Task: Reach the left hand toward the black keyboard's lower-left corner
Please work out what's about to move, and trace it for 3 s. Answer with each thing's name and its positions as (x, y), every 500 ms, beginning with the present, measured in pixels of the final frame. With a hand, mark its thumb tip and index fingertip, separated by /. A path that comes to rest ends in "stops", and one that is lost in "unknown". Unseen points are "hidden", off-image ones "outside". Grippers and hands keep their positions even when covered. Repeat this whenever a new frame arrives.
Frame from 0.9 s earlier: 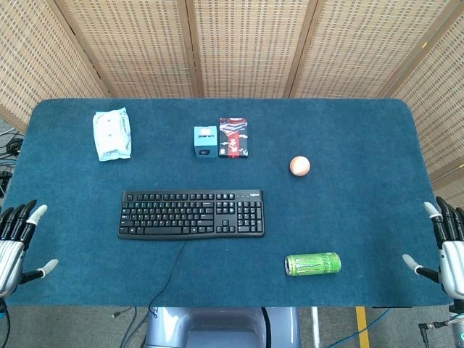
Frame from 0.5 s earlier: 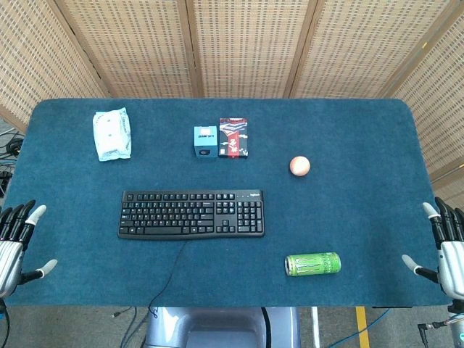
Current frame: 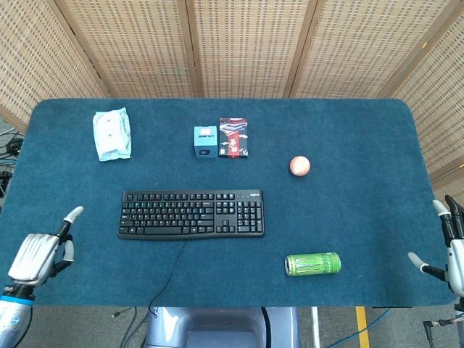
left robot hand: (70, 242)/(81, 208) (116, 252)/(132, 229) (124, 246)/(138, 223) (123, 245)/(136, 223) (122, 243)/(134, 219) (106, 234)/(109, 198) (67, 236)/(47, 181)
right robot hand: (410, 254)/(434, 202) (415, 252)/(442, 200) (415, 252)/(442, 199) (415, 252)/(442, 199) (416, 252)/(444, 199) (415, 252)/(443, 200) (413, 253)/(438, 201)

